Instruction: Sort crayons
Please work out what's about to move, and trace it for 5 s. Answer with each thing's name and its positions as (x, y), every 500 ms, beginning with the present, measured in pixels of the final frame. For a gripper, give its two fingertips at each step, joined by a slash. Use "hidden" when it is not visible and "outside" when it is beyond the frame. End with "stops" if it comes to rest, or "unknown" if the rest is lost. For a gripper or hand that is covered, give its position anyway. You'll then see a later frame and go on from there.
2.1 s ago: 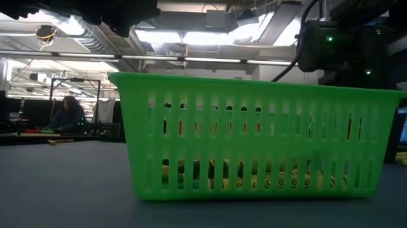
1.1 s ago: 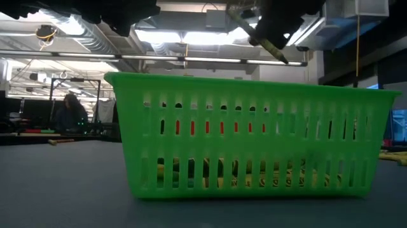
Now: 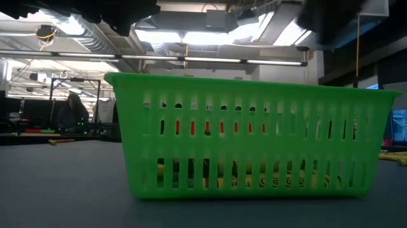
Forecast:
green crayon: hidden hidden hidden hidden (364, 44) (302, 27) (241, 82) (198, 167) (189, 170) stops
robot's left gripper: (160, 8)/(155, 1) (161, 8)/(155, 1) (161, 8)/(156, 2) (161, 5)/outside (162, 2)/outside stops
robot's right gripper: outside/(318, 29) outside outside outside outside outside (243, 25)/(237, 35) (300, 13)/(284, 28) (383, 82)/(368, 86) outside outside

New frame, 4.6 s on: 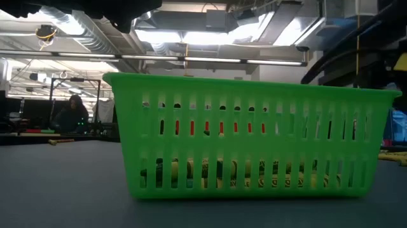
green crayon: hidden hidden hidden (293, 25) (254, 60) (250, 123) (249, 139) stops
robot's right gripper: outside outside (389, 96)/(387, 97) outside/(281, 2) (243, 35)/(241, 38) (251, 19)/(238, 37) (334, 56)/(321, 66) (375, 112)/(374, 111) (381, 147)/(387, 145) (383, 157)/(387, 156) (373, 151)/(374, 151)

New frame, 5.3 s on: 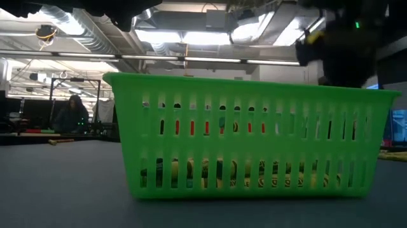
yellow-green crayon: hidden (291, 50) (266, 64) (250, 126) (248, 144) stops
robot's right gripper: (334, 111)/(334, 111) (277, 34)/(277, 36) (242, 17)/(240, 21) (250, 25)/(242, 48) (320, 67)/(317, 73) (365, 128)/(368, 125) (348, 151)/(353, 149) (352, 153)/(355, 152) (337, 142)/(337, 142) (271, 55)/(271, 56) (244, 31)/(242, 35)

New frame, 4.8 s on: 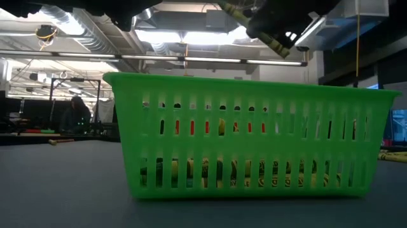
green crayon: (254, 28) (247, 74) hidden hidden hidden hidden hidden hidden hidden hidden hidden
green crayon: hidden hidden hidden hidden hidden hidden hidden hidden hidden (271, 35) (258, 48)
robot's right gripper: (250, 16)/(249, 19) (251, 66)/(249, 68) (281, 35)/(264, 62) (346, 69)/(340, 77) (398, 122)/(396, 119) (406, 152)/outside (404, 159)/outside outside (368, 135)/(368, 135) (276, 40)/(275, 43) (262, 35)/(259, 40)

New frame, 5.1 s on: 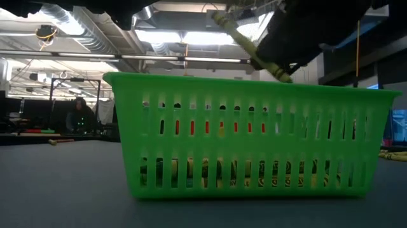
green crayon: hidden hidden hidden hidden hidden hidden hidden (305, 60) (281, 46) (256, 97) hidden
robot's right gripper: (256, 40)/(253, 45) (280, 44)/(263, 69) (336, 71)/(327, 80) (388, 118)/(389, 119) (406, 145)/outside outside outside (351, 108)/(351, 108) (271, 23)/(270, 25) (251, 55)/(249, 58) (276, 41)/(260, 72)

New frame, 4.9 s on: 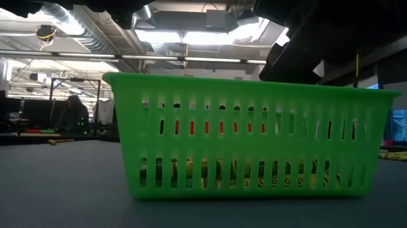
green crayon: hidden hidden hidden hidden hidden hidden hidden hidden (311, 74) (272, 53) hidden
robot's right gripper: (271, 48)/(255, 77) (314, 54)/(304, 71) (374, 113)/(374, 113) outside (402, 157)/(404, 154) (403, 158)/(404, 155) (388, 154)/(387, 153) (358, 124)/(357, 124) (310, 42)/(309, 43) (266, 24)/(265, 25) (244, 48)/(242, 51)

